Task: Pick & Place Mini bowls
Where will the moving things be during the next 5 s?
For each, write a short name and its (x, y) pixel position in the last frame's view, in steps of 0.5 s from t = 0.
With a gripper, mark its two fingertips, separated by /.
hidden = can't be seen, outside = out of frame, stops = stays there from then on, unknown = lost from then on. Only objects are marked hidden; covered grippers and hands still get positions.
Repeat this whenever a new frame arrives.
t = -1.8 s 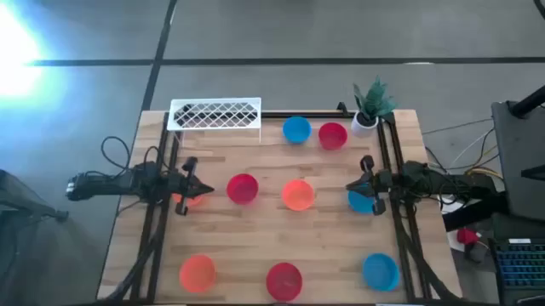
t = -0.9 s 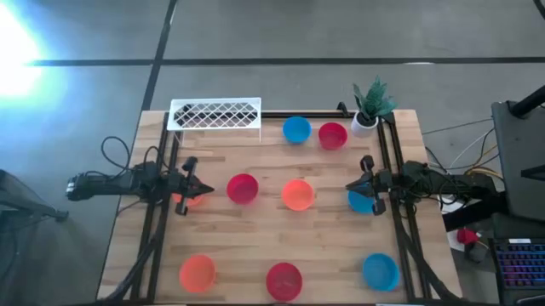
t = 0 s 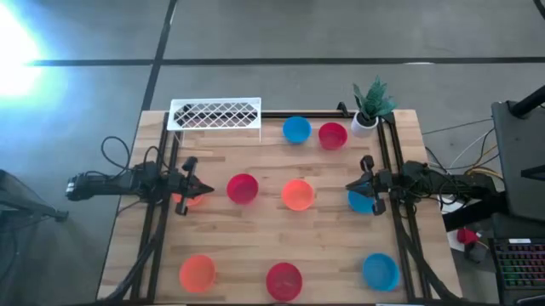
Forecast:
robot's left gripper: (214, 192)/(214, 192) (214, 192)/(214, 192) (214, 192)/(214, 192) (215, 191)/(215, 191) (216, 185)/(216, 185) (214, 184)/(214, 184) (213, 170)/(213, 170) (210, 169)/(210, 169) (201, 179)/(201, 179) (204, 186)/(205, 186) (202, 188)/(205, 191)

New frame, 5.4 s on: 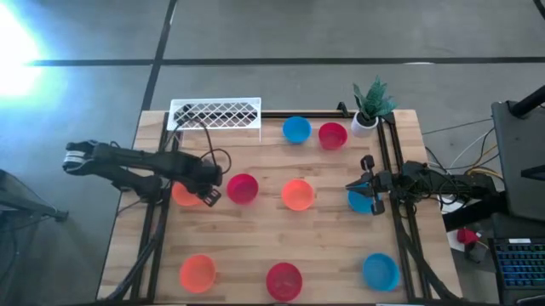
orange mini bowl: (188, 191) (188, 191) (189, 192) (192, 188) (196, 181) (195, 157) (185, 126) (185, 119) (186, 111) stops
robot's left gripper: (204, 189)/(207, 192) (203, 191)/(206, 194) (205, 193)/(208, 195) (205, 194)/(206, 195) (211, 187)/(211, 187) (213, 162)/(213, 162) (199, 132)/(199, 132) (196, 120)/(196, 120) stops

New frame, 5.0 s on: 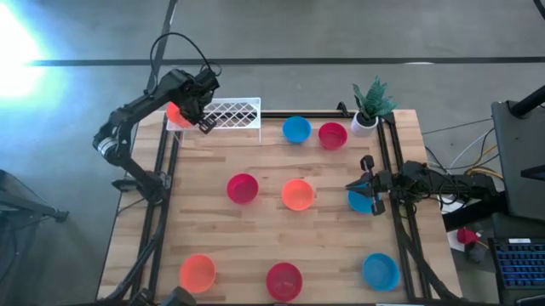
robot's left gripper: (194, 121)/(195, 121) (193, 120)/(196, 122) (193, 115)/(195, 117) (191, 109)/(194, 111) (202, 109)/(203, 110) (215, 140)/(215, 140) (225, 168)/(225, 168) (233, 170)/(233, 174) (240, 175)/(240, 179) stops
robot's right gripper: (346, 188)/(346, 187) (346, 188)/(346, 187) (346, 188)/(346, 187) (345, 181)/(344, 180) (346, 171)/(346, 170) stops

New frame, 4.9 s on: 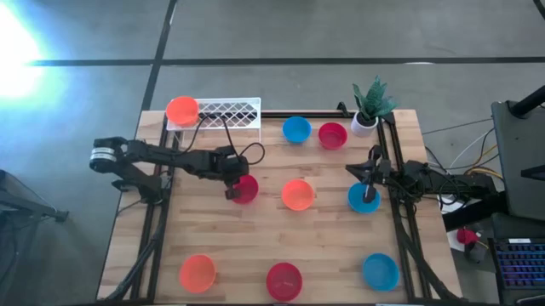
crimson mini bowl: (243, 189) (242, 189) (245, 187) (249, 184) (253, 175) (247, 142) (229, 112) (218, 107) stops
robot's left gripper: (239, 172)/(240, 176) (236, 176)/(237, 179) (238, 181)/(238, 181) (247, 176)/(247, 176) (250, 161)/(250, 161) (239, 125)/(239, 125) (213, 98)/(213, 98) (208, 98)/(208, 98) stops

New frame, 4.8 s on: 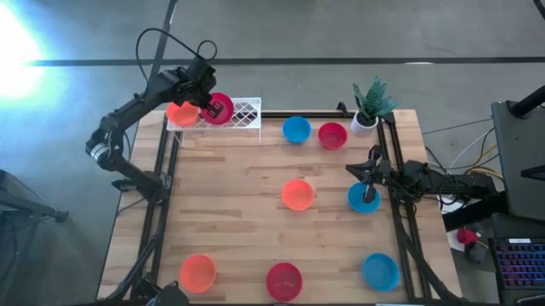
robot's left gripper: (206, 99)/(206, 99) (204, 98)/(207, 100) (213, 106)/(216, 109) (214, 112)/(216, 115) (204, 107)/(206, 109) (204, 103)/(207, 106) (211, 105)/(213, 108) (223, 140)/(225, 143) (234, 161)/(236, 165) (232, 157)/(233, 160) (230, 156)/(232, 160)
robot's right gripper: (345, 168)/(345, 167) (345, 168)/(345, 167) (345, 168)/(345, 167) (345, 168)/(345, 167) (345, 168)/(345, 167) (345, 168)/(345, 167) (347, 165)/(347, 164) (350, 162)/(350, 161) (346, 155)/(347, 154) (325, 146)/(325, 145) (302, 141)/(303, 140)

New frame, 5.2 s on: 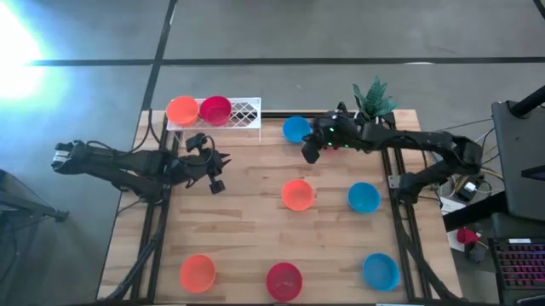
blue mini bowl: (296, 130) (296, 130) (296, 130) (296, 130) (296, 130) (296, 130) (297, 130) (298, 129) (297, 126) (294, 123) (287, 116)
robot's right gripper: (302, 139)/(302, 138) (295, 137)/(296, 136) (291, 141)/(292, 140) (289, 138)/(290, 136) (289, 141)/(292, 137) (290, 142)/(293, 138) (290, 145)/(293, 142) (292, 142)/(292, 142) (293, 139)/(293, 139) (291, 141)/(291, 141) (281, 132)/(281, 132)

